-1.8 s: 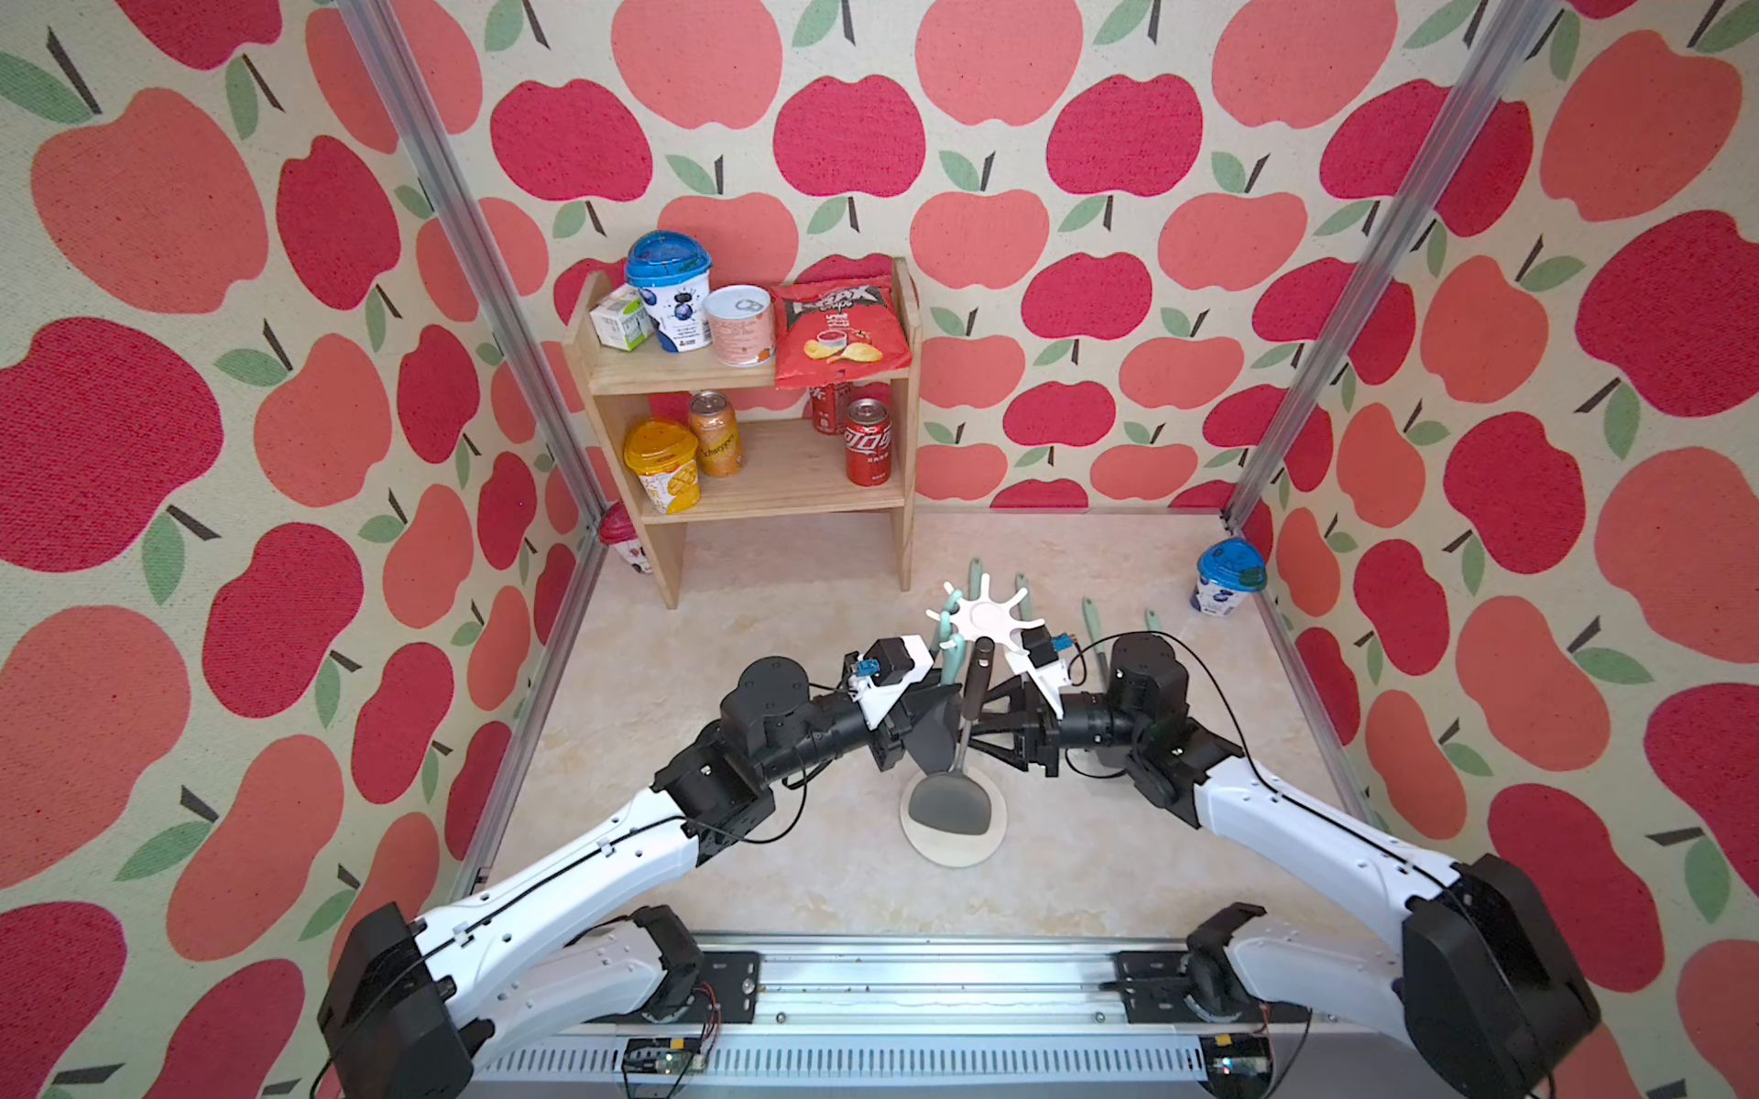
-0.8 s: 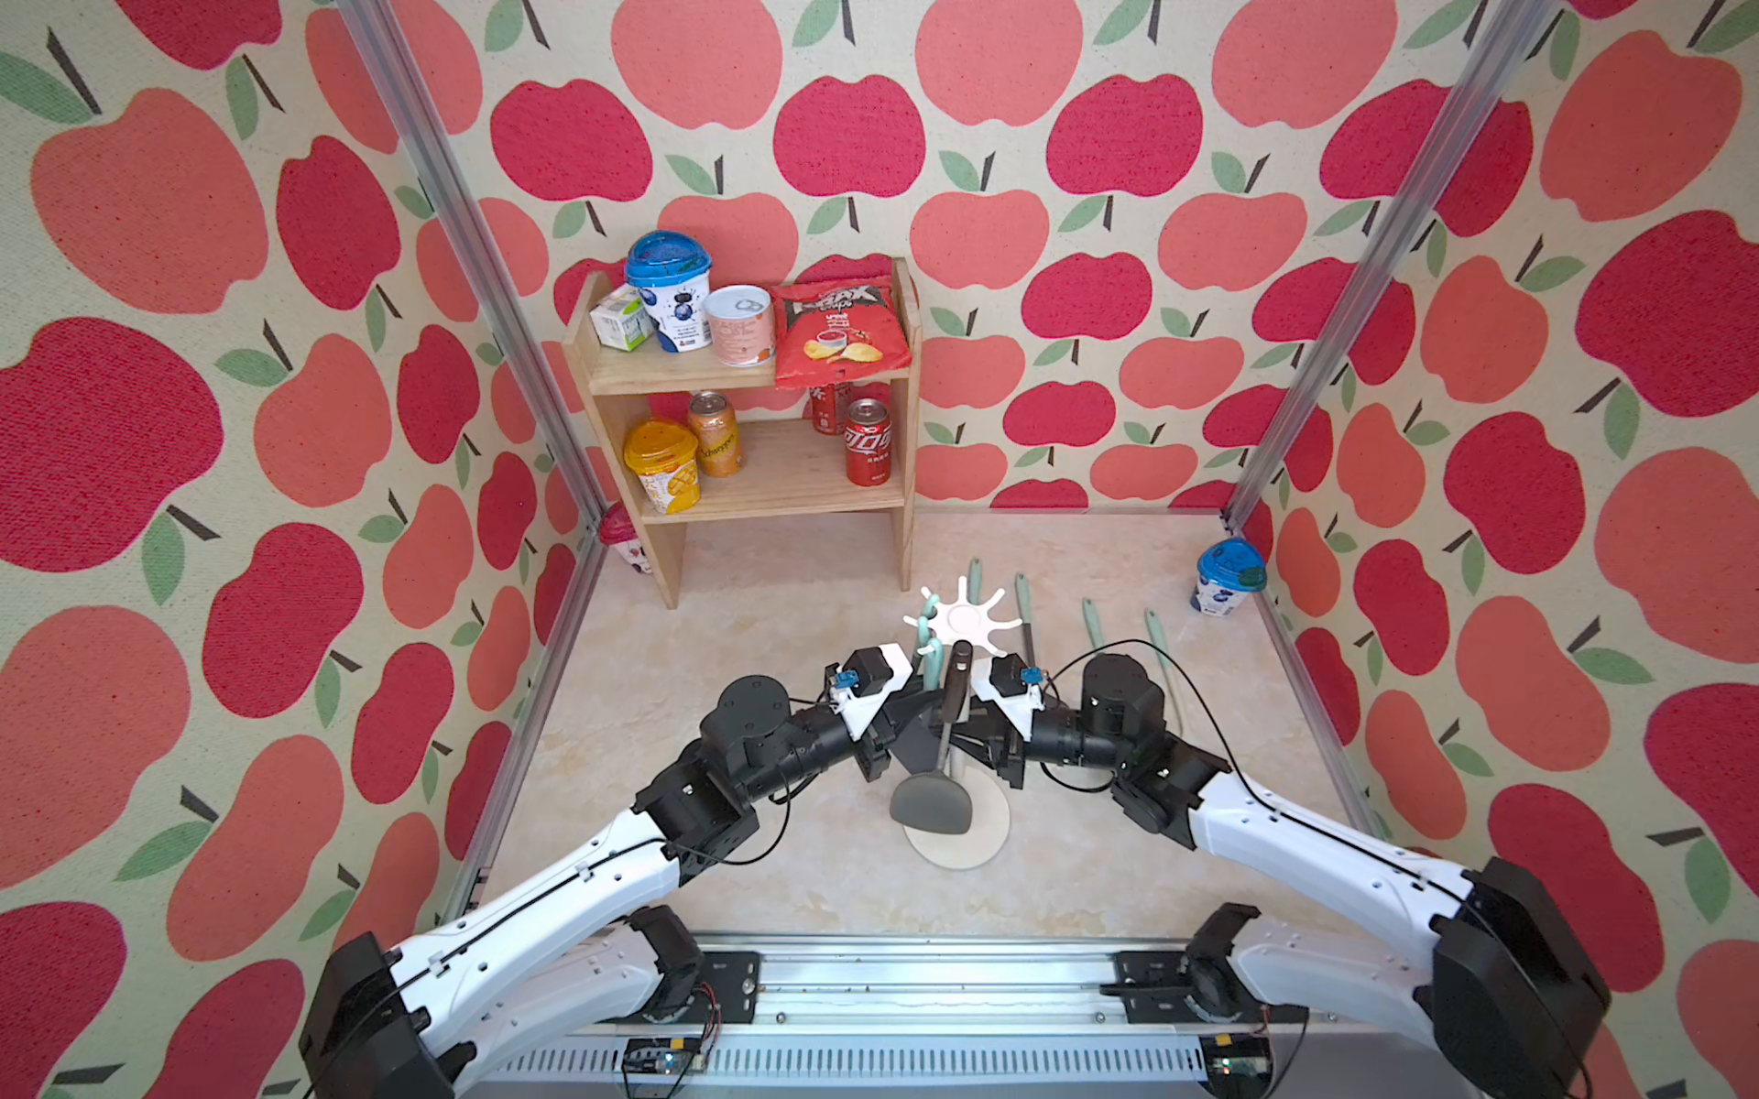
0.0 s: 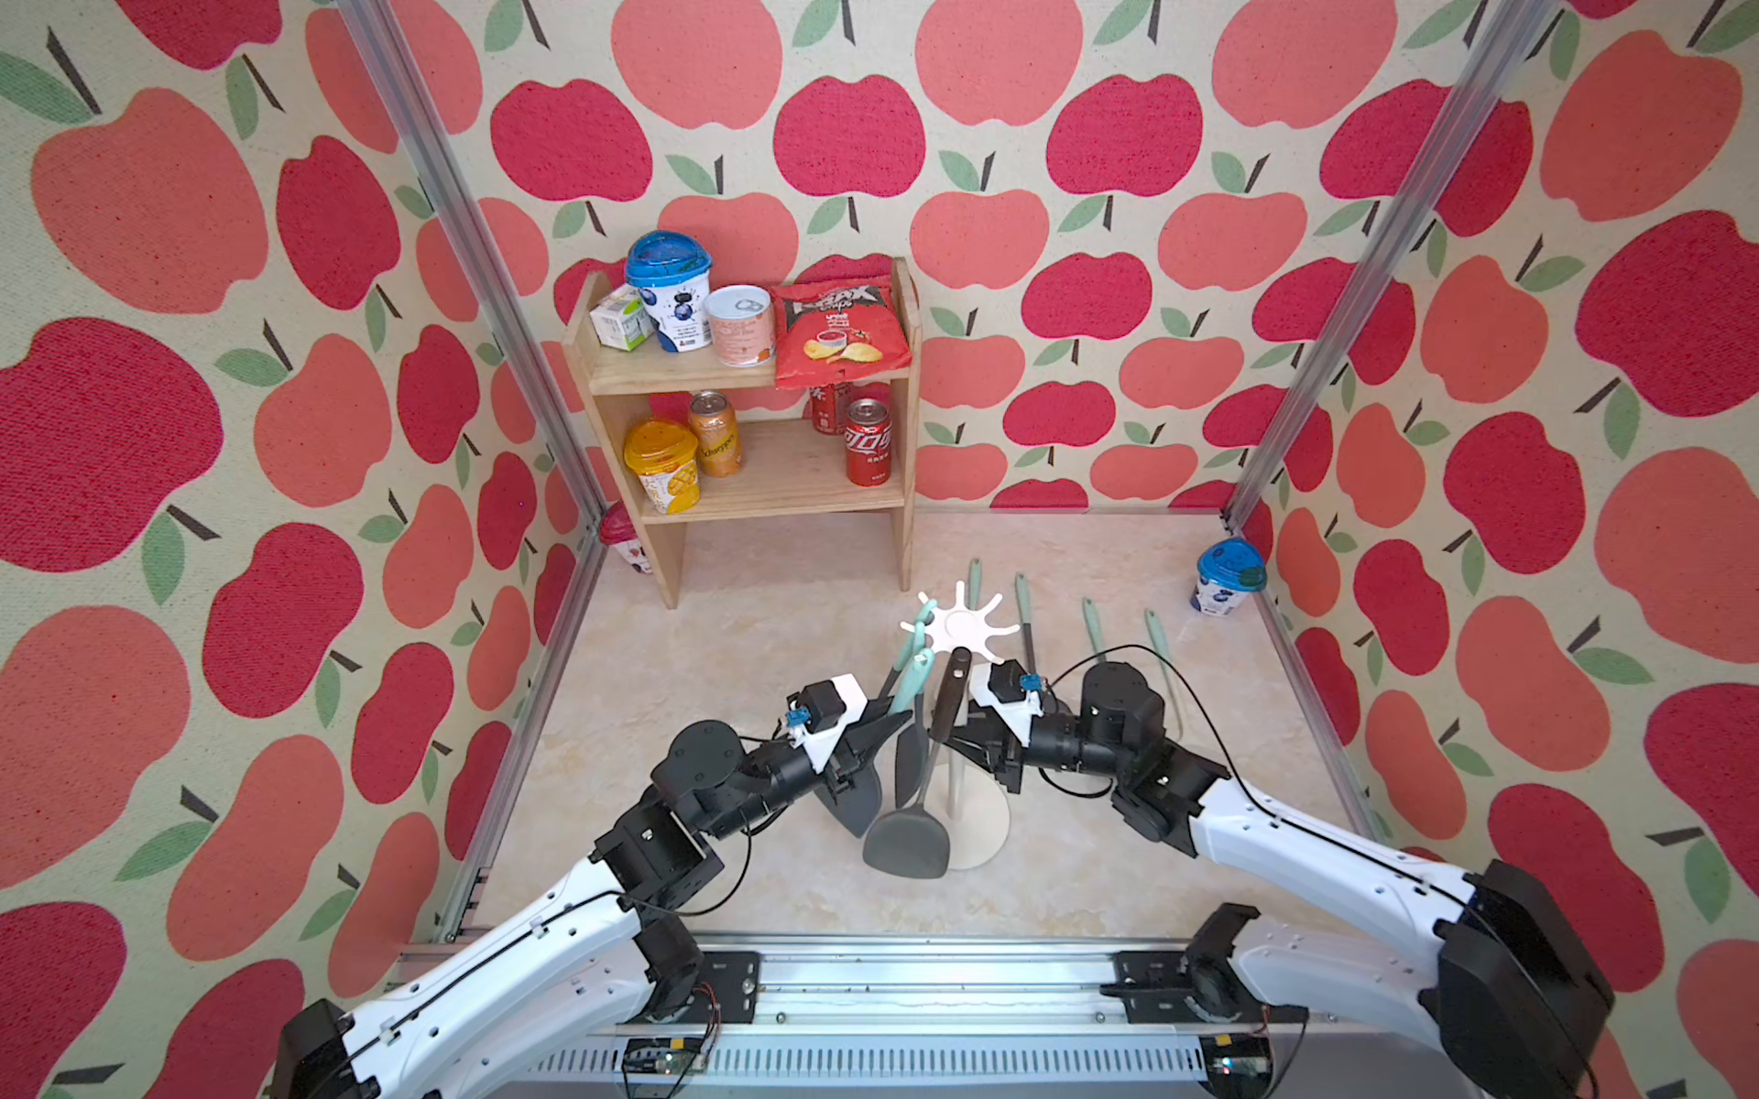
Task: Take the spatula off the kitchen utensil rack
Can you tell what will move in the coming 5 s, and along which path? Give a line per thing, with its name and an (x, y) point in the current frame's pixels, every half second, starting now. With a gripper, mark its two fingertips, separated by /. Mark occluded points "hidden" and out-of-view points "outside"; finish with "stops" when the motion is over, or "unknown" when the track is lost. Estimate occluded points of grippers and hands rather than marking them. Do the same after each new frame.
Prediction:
grey spatula with mint handle: (874, 745) (837, 765) (805, 786) (812, 786) (814, 774) (783, 739) (752, 720) (722, 703) stops
steel spatula with dark wooden handle: (921, 775) (949, 753) (945, 753) (941, 747) (952, 742) (954, 744) (957, 747) stops
grey turner with mint handle: (888, 679) (900, 693) (896, 687) (899, 679) (913, 671) (915, 673) (920, 675) stops
robot's left gripper: (902, 701)/(908, 710) (885, 707)/(891, 717) (862, 714)/(869, 724) (846, 729)/(852, 739) (858, 716)/(864, 724) (827, 675)/(835, 682) (784, 643)/(792, 647) (747, 627)/(755, 628) (729, 634)/(736, 634) (729, 638)/(736, 638) (735, 649)/(742, 648)

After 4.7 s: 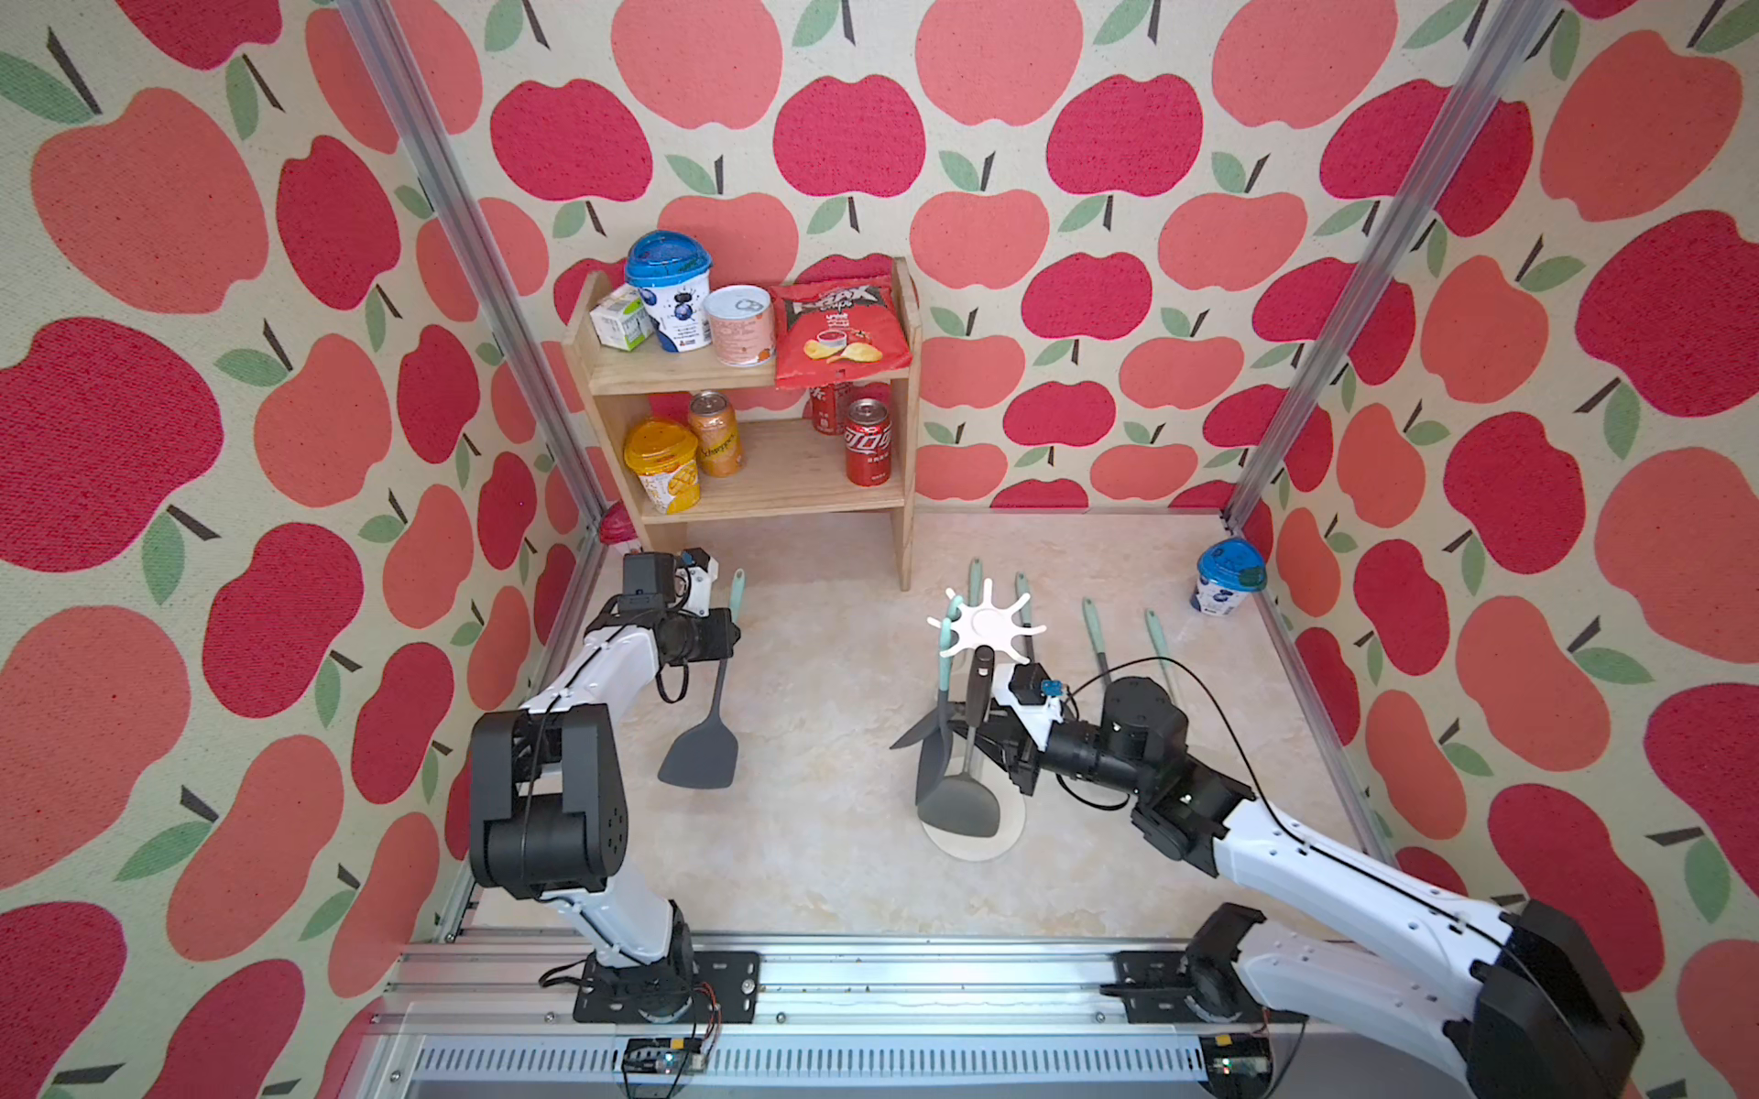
robot's left gripper: (730, 635)/(737, 634) (735, 647)/(741, 646) (725, 656)/(731, 655) (727, 654)/(734, 653) (718, 658)/(740, 655) (733, 623)/(764, 628) (773, 625)/(803, 642) (809, 634)/(837, 669) (881, 638)/(897, 688) (939, 663)/(946, 708) (957, 669)/(962, 705)

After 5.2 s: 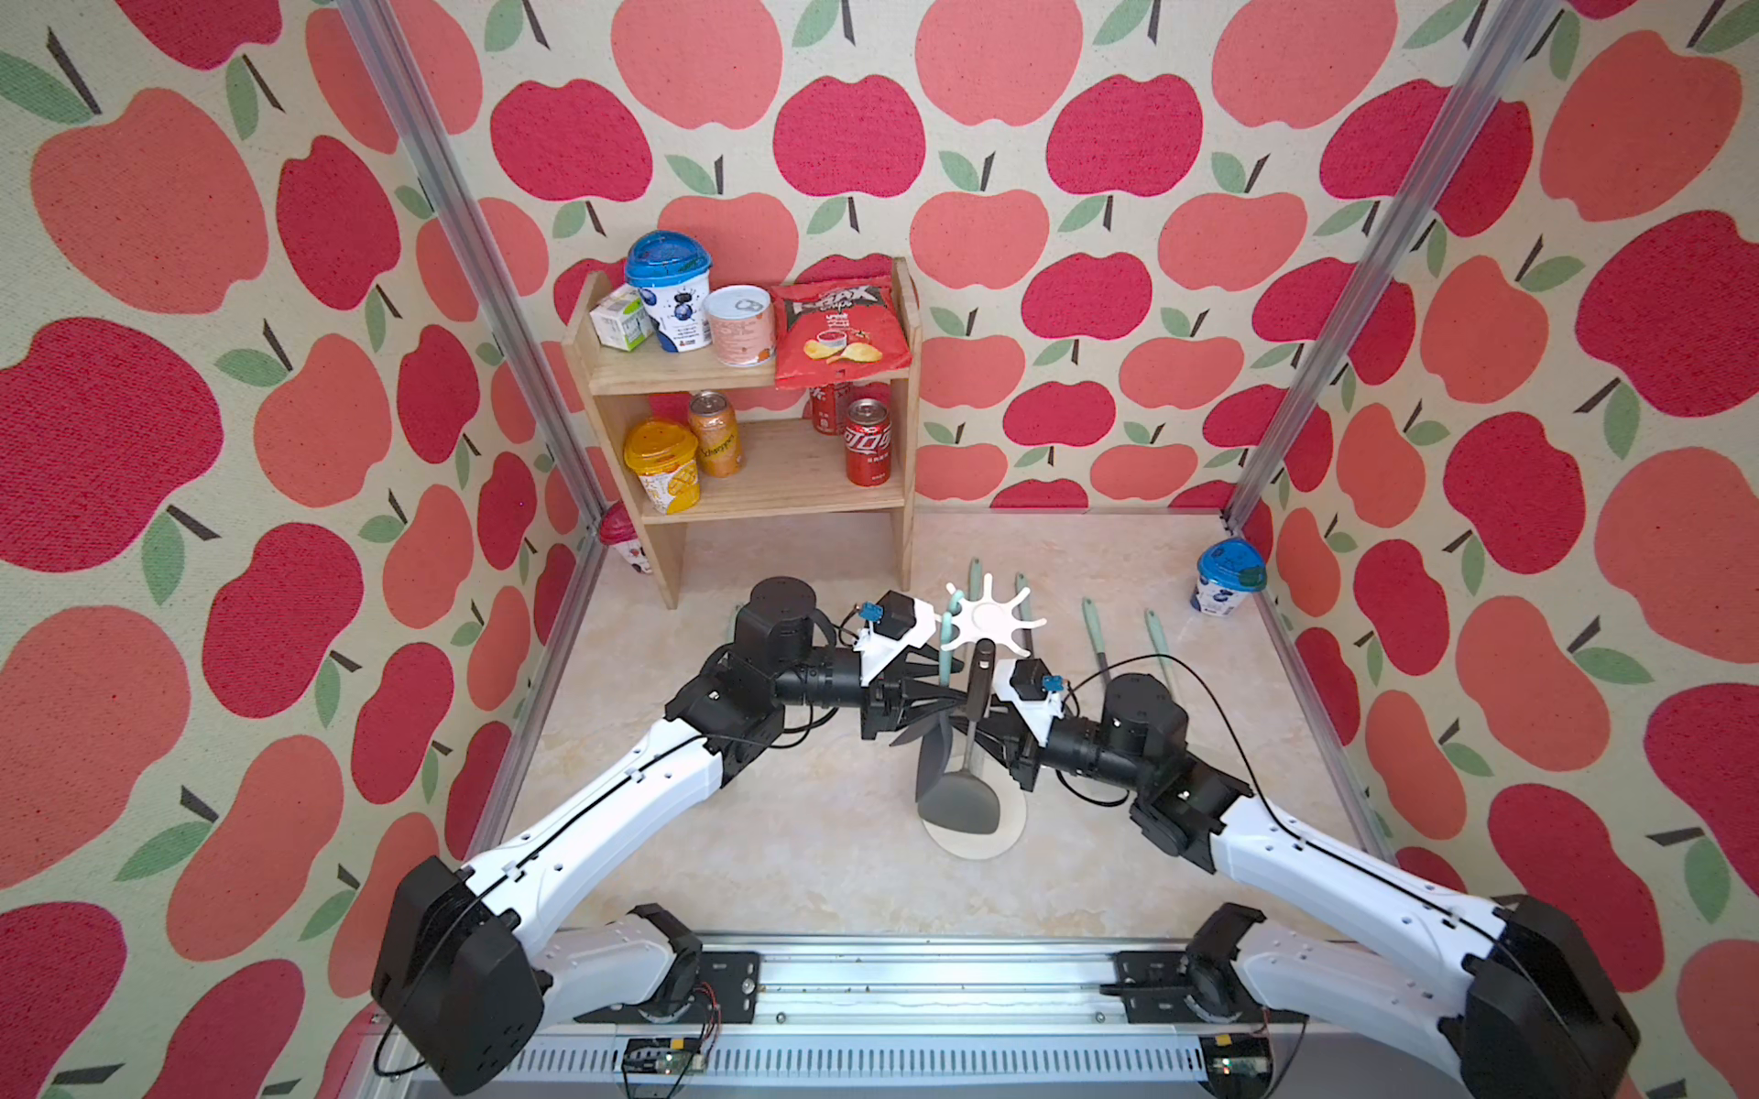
grey spatula with mint handle: (937, 723) (929, 720) (918, 715) (899, 711) (876, 705) (843, 675) (821, 664) (802, 660) (783, 650) (778, 651) (779, 671)
grey turner with mint handle: (932, 676) (924, 663) (919, 660) (910, 657) (901, 652) (888, 638) (904, 653) (929, 676) stops
robot's left gripper: (963, 669)/(967, 697) (960, 668)/(963, 679) (953, 666)/(956, 677) (926, 661)/(930, 672) (909, 657)/(913, 668) (874, 610)/(881, 619) (853, 610)/(862, 618) (839, 596)/(848, 603) (804, 565)/(814, 568) (781, 574)/(791, 575) (785, 601)/(794, 602)

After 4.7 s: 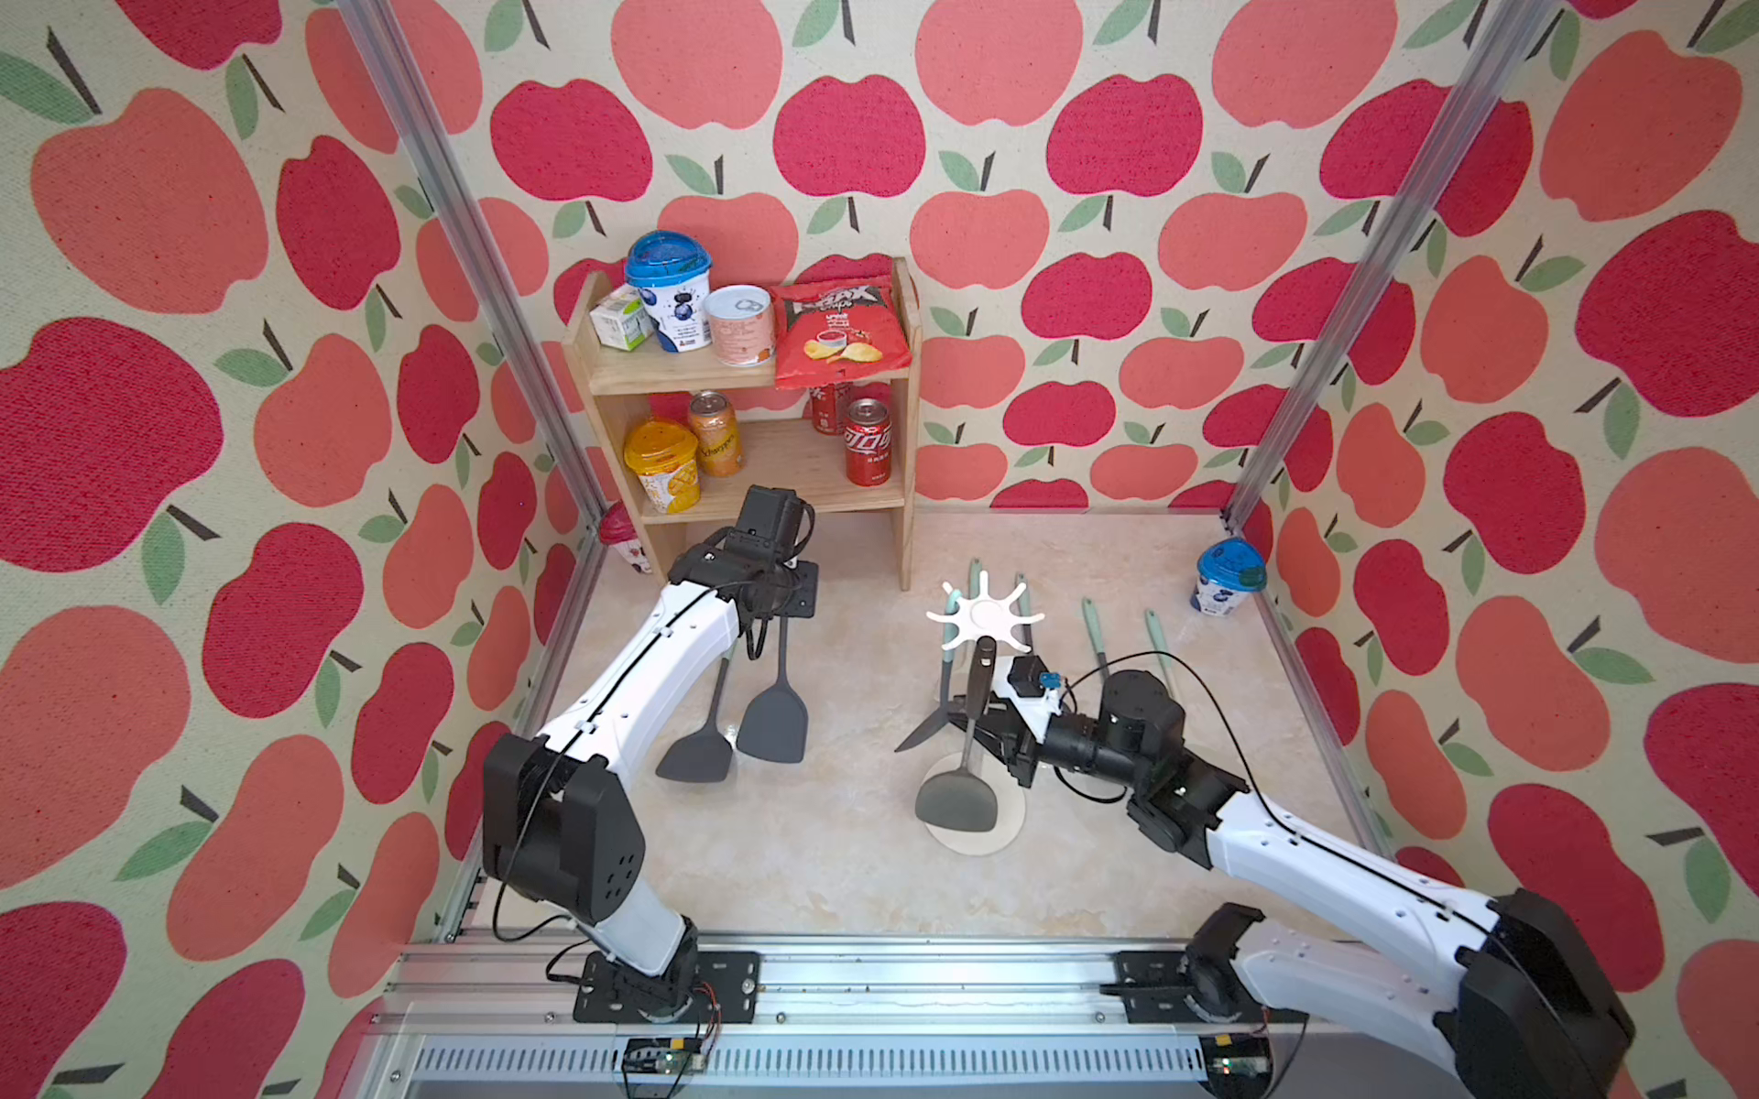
grey spatula with mint handle: (778, 659) (779, 678) stops
robot's left gripper: (785, 587)/(794, 588) (785, 611)/(794, 612) (787, 634)/(796, 635) (782, 636)/(790, 637) (784, 639)/(792, 640) (782, 636)/(798, 637) (788, 619)/(812, 620) (793, 609)/(821, 616) (858, 645)/(884, 668) (897, 658)/(921, 688) (932, 661)/(955, 691)

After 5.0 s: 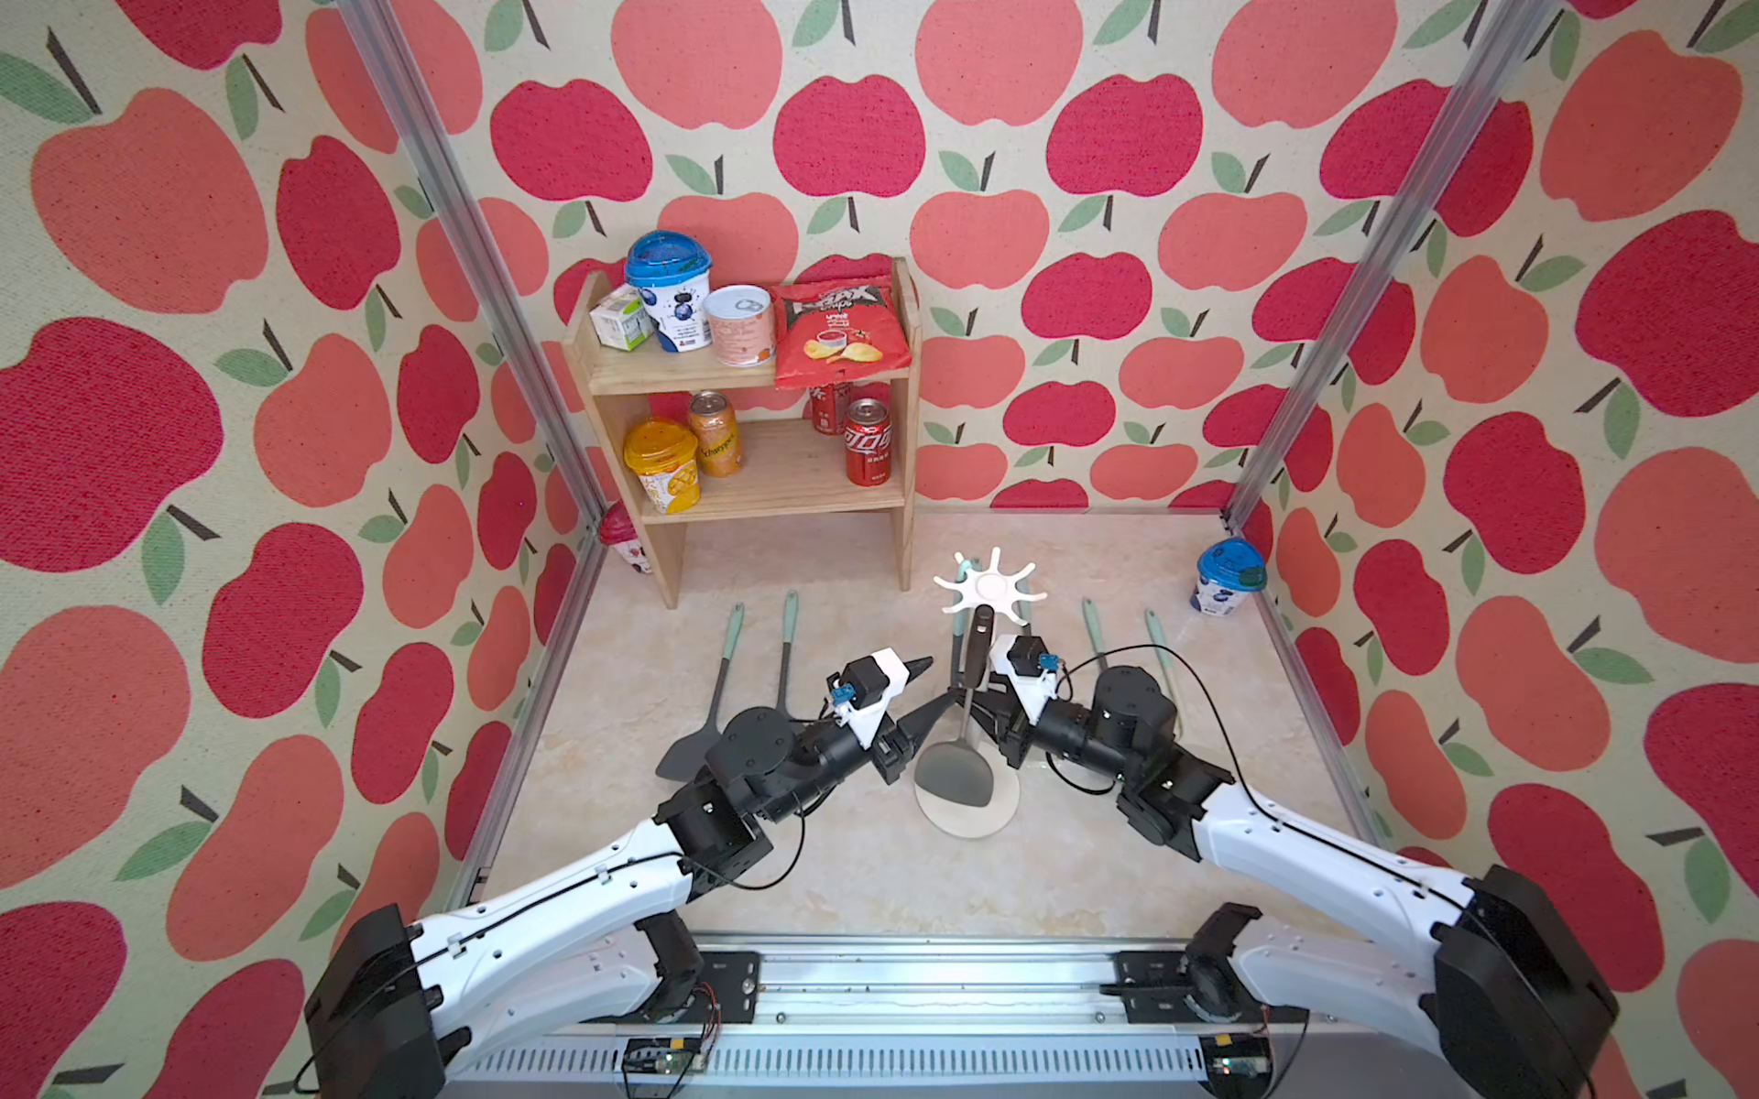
steel spatula with dark wooden handle: (965, 717) (962, 714) (970, 717) (969, 716) (967, 716) (967, 728) (943, 735) (905, 731) (843, 705) (819, 658) (834, 647)
robot's left gripper: (932, 661)/(955, 691) (952, 663)/(975, 691) (979, 659)/(995, 677) (979, 653)/(991, 665) (981, 661)/(994, 673) (982, 672)/(995, 685) (969, 679)/(982, 693) (918, 668)/(932, 680) (854, 649)/(868, 658) (823, 590)/(836, 596) (828, 565)/(841, 569)

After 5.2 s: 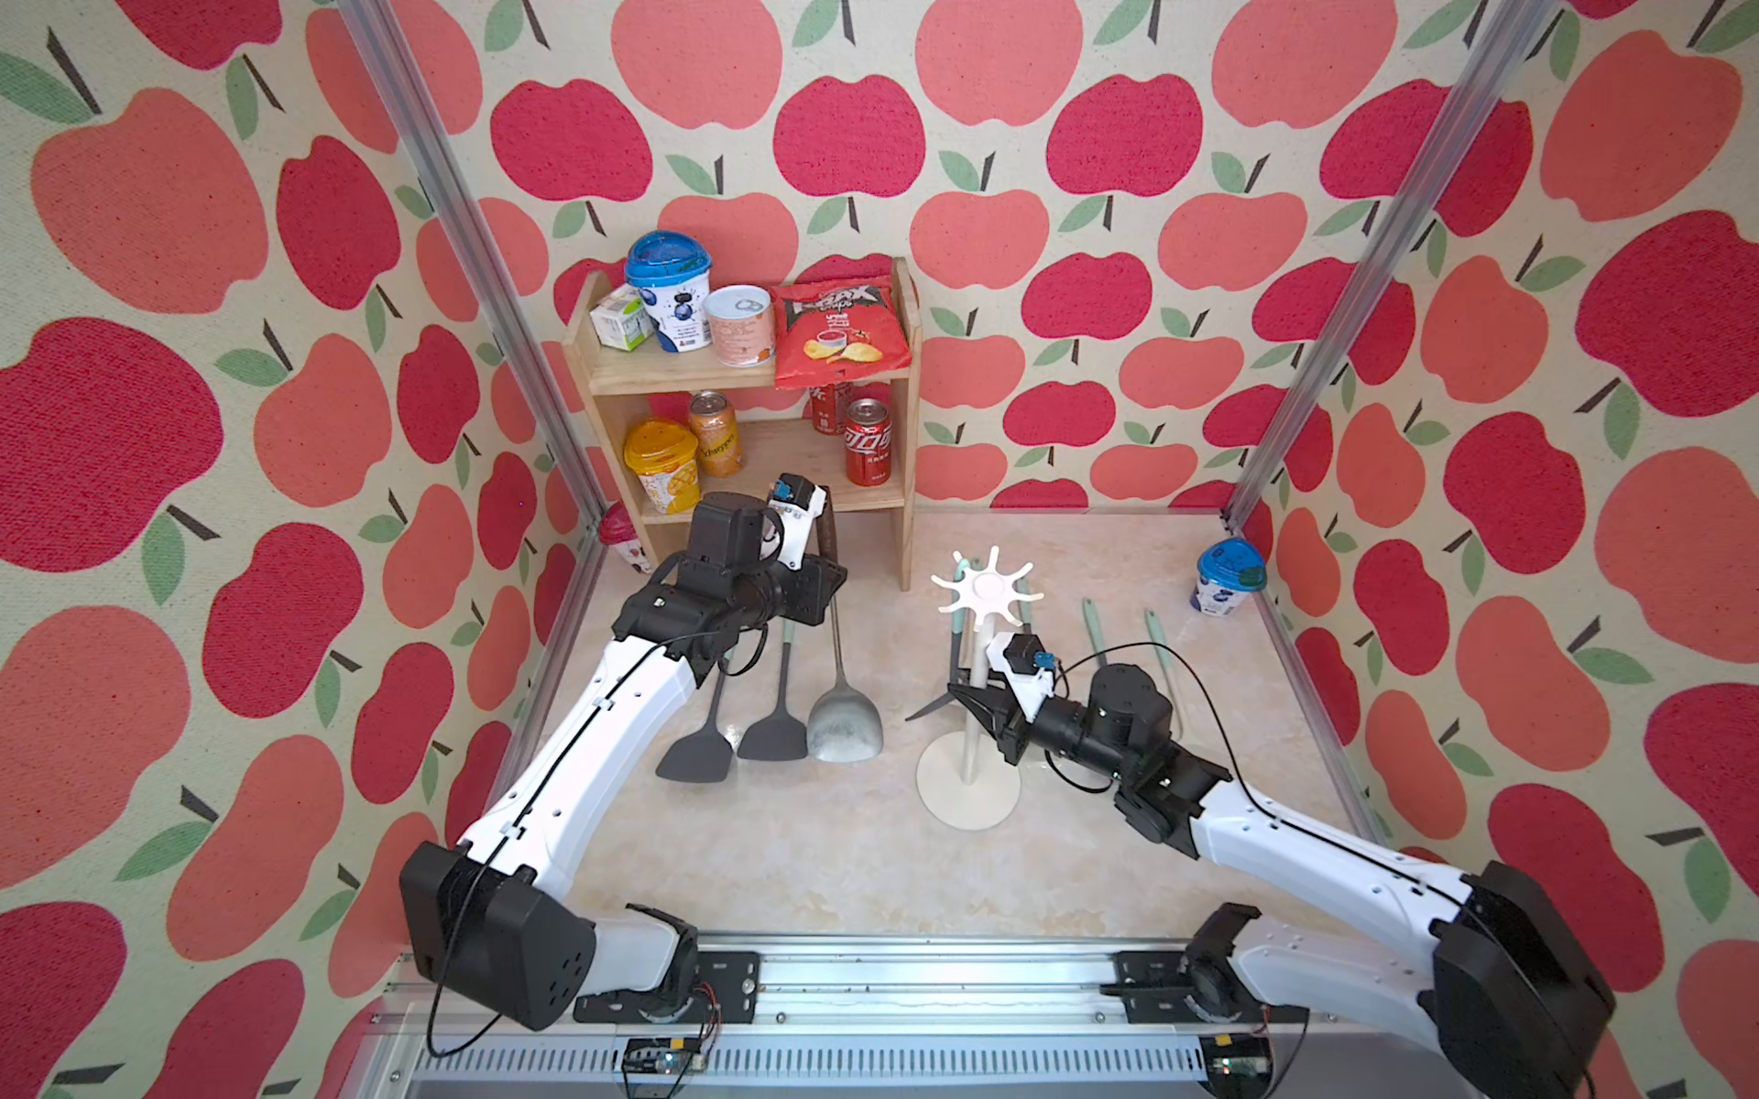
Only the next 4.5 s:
steel spatula with dark wooden handle: (838, 643) (849, 651) (855, 654) (836, 670) (834, 676) (828, 694) stops
white utensil rack: (976, 692) (992, 706) (1009, 723) stops
grey turner with mint handle: (943, 646) (954, 659) (970, 679) stops
robot's left gripper: (831, 570)/(843, 573) (844, 574)/(856, 577) (854, 579)/(865, 580) (845, 597)/(855, 598) (847, 607)/(857, 607) (845, 622)/(855, 621) (836, 634)/(846, 633) (836, 632)/(846, 631) (836, 633)/(847, 632) (823, 611)/(847, 609)
robot's right gripper: (950, 686)/(958, 675) (963, 701)/(971, 689) (978, 717)/(986, 704) stops

